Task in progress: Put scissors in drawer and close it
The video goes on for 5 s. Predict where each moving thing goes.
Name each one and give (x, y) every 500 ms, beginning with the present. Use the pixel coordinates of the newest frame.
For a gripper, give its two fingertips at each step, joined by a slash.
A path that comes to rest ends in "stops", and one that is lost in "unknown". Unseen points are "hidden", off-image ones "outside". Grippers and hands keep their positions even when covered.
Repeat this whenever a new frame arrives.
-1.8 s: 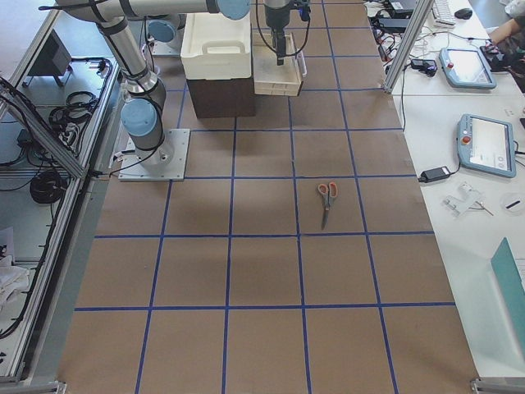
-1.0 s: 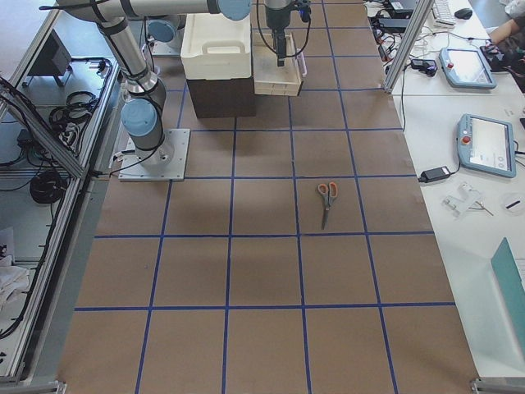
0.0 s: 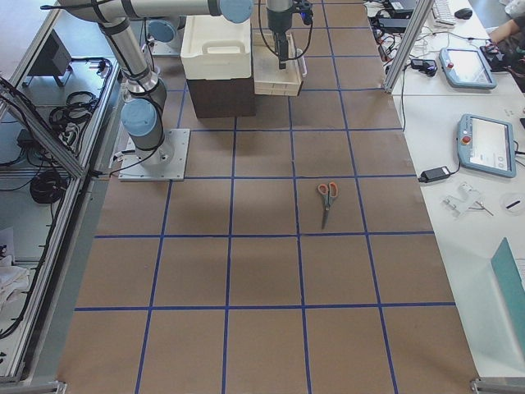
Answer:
orange-handled scissors: (327, 202) (327, 202) (327, 202) (327, 202) (327, 202) (327, 202) (327, 202) (327, 202) (327, 202) (328, 188) (330, 172)
robot's right gripper: (278, 53)/(282, 68) (282, 62)/(291, 77) (295, 84)/(313, 95) (305, 115)/(328, 122) (314, 148)/(338, 152) (316, 173)/(340, 174) (319, 192)/(343, 192) (318, 200)/(342, 200) (318, 202)/(338, 203) (322, 206)/(331, 206) (324, 192)/(333, 192)

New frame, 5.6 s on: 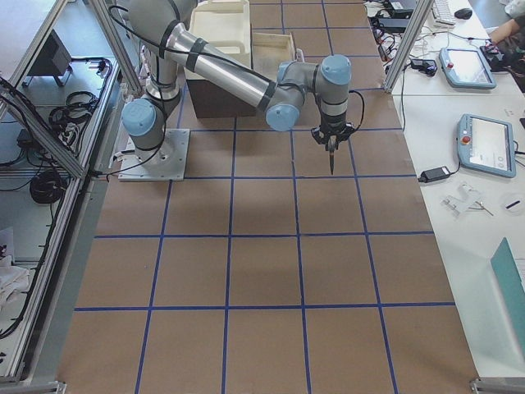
orange-handled scissors: (331, 152) (318, 116) (305, 81) (294, 64) (285, 62) (279, 62) stops
robot's left gripper: outside outside outside outside outside outside outside outside outside/(276, 1) (287, 7)/(289, 17) (303, 28)/(305, 39)
robot's right gripper: (327, 151)/(336, 150) (317, 106)/(326, 104) (300, 72)/(308, 71) (287, 61)/(294, 59) (277, 58)/(283, 57) (275, 63)/(281, 62) (274, 62)/(286, 60) (277, 51)/(298, 50) (292, 43)/(308, 50) (294, 49)/(305, 62) (281, 50)/(287, 65)

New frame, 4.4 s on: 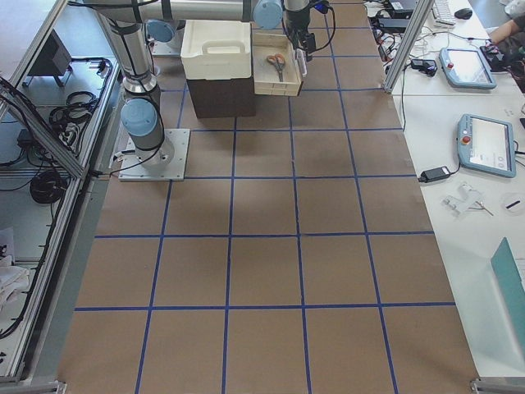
orange-handled scissors: (278, 66) (278, 66) (278, 66) (278, 66) (278, 66) (278, 65) (277, 65) (275, 65) (270, 64) (265, 64) (262, 63)
wooden drawer with white handle: (276, 64) (276, 64) (276, 64) (276, 64) (276, 64) (276, 64) (276, 64) (273, 64) (268, 63) (262, 63) (254, 62)
robot's left gripper: (283, 0)/(285, 10) (299, 22)/(301, 33) (311, 43)/(314, 55) (312, 57)/(315, 70) (310, 62)/(312, 75) (308, 65)/(311, 78) (305, 68)/(307, 81) (302, 65)/(304, 79) (297, 62)/(299, 75) (291, 60)/(293, 73) (283, 60)/(285, 73)
robot's right gripper: (297, 50)/(310, 61) (282, 50)/(290, 65) (279, 47)/(285, 62) (282, 52)/(286, 67) (281, 50)/(284, 65) (279, 48)/(283, 63) (277, 47)/(284, 62) (280, 48)/(280, 64) stops

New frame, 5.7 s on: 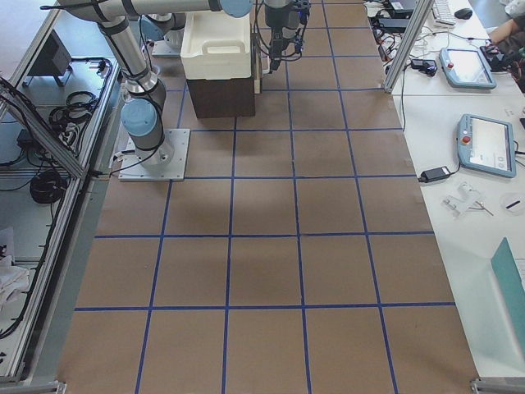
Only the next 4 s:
robot's left gripper: (268, 57)/(269, 72) (260, 58)/(260, 73) (261, 56)/(261, 71) (275, 45)/(276, 59) (278, 26)/(279, 39) (268, 9)/(270, 21) outside outside outside

